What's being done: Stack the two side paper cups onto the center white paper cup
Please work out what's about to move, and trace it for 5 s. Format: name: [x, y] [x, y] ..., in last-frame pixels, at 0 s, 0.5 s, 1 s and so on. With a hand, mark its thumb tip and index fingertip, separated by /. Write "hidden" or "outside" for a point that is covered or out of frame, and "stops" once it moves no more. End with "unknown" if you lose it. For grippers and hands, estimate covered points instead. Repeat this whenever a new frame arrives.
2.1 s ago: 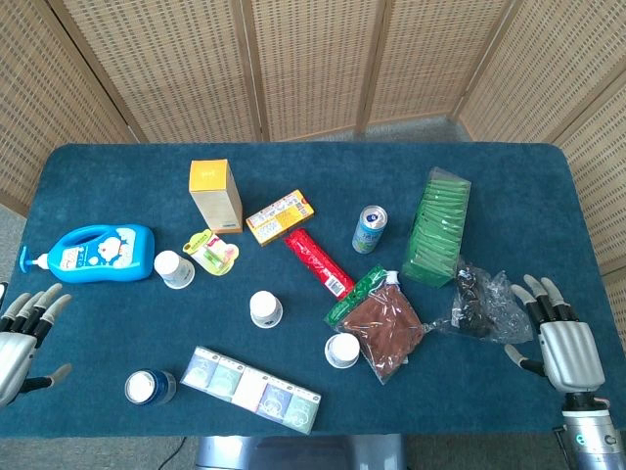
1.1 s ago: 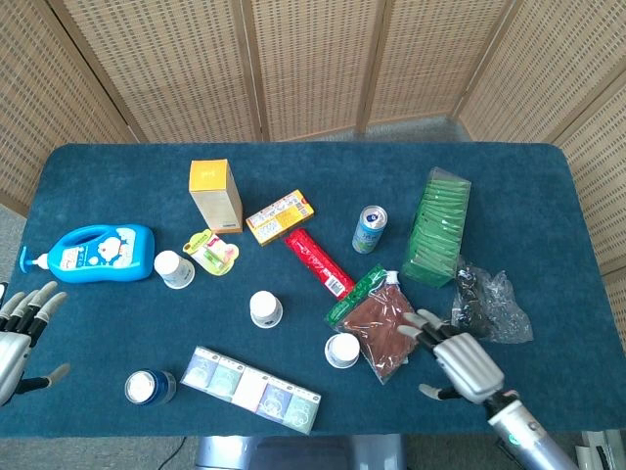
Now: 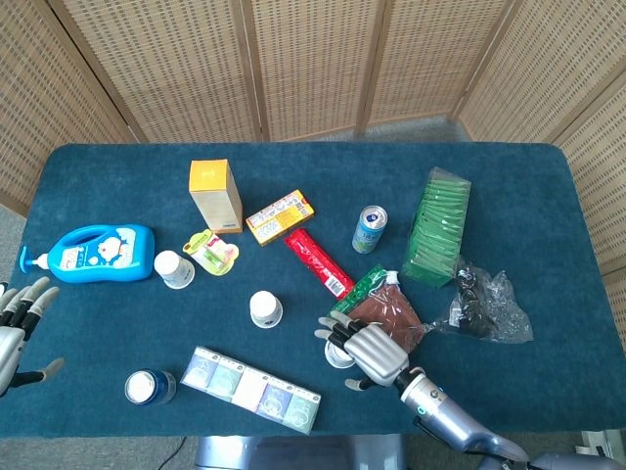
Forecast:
white paper cup: [342, 351] [344, 355] [345, 357] [336, 351] [299, 333] [270, 315] [262, 307] [263, 304] stops
left robot hand: [63, 360]/[59, 289] [62, 360]/[57, 288] [63, 360]/[58, 289] [64, 361]/[59, 289] [61, 360]/[56, 288] [57, 359]/[51, 286] [53, 357]/[44, 285] [49, 355]/[38, 284] stops
right robot hand: [346, 382]/[316, 333] [342, 371]/[325, 345] [341, 362]/[331, 350] [331, 354]/[322, 345] [292, 339]/[283, 328] [260, 320]/[252, 309] [248, 311]/[239, 301] [244, 309]/[233, 299] [250, 309]/[235, 296] [256, 314]/[227, 284] [263, 315]/[229, 281]

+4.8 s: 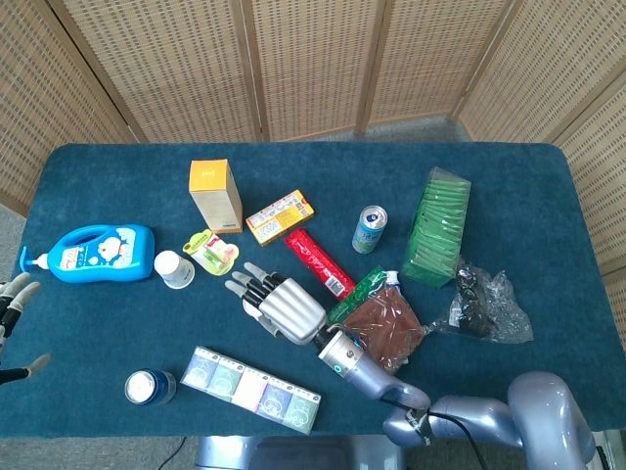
white paper cup: [174, 269] [174, 269] [174, 269] [174, 269] [174, 269] [174, 269] [174, 269] [175, 270] [178, 272] [193, 272] [222, 270]
left robot hand: [49, 355]/[40, 284] [48, 355]/[38, 283] [36, 346]/[26, 273] [47, 339]/[42, 267] [80, 325]/[83, 256] [126, 307]/[134, 241] [161, 296]/[170, 236] [175, 290]/[182, 240] [179, 286]/[183, 250] [190, 286]/[191, 246] [215, 285]/[217, 242]
right robot hand: [259, 317]/[226, 283] [268, 312]/[235, 278] [345, 312]/[313, 258] [412, 307]/[395, 247] [479, 311]/[478, 245] [498, 316]/[506, 250] [501, 317]/[512, 250] [503, 315]/[515, 249] [502, 316]/[514, 251] [499, 318]/[511, 252] [496, 319]/[509, 253]

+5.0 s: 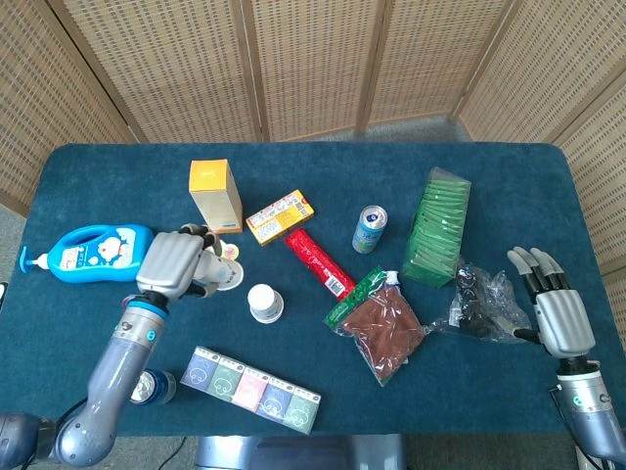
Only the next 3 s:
white paper cup: [222, 270] [243, 286] [255, 294] [260, 296] [265, 301] stops
left robot hand: [215, 285]/[217, 242] [235, 301]/[241, 257] [248, 309]/[257, 265] [253, 309]/[262, 265] [253, 308]/[263, 262] [240, 305]/[256, 249] [184, 302]/[199, 231]

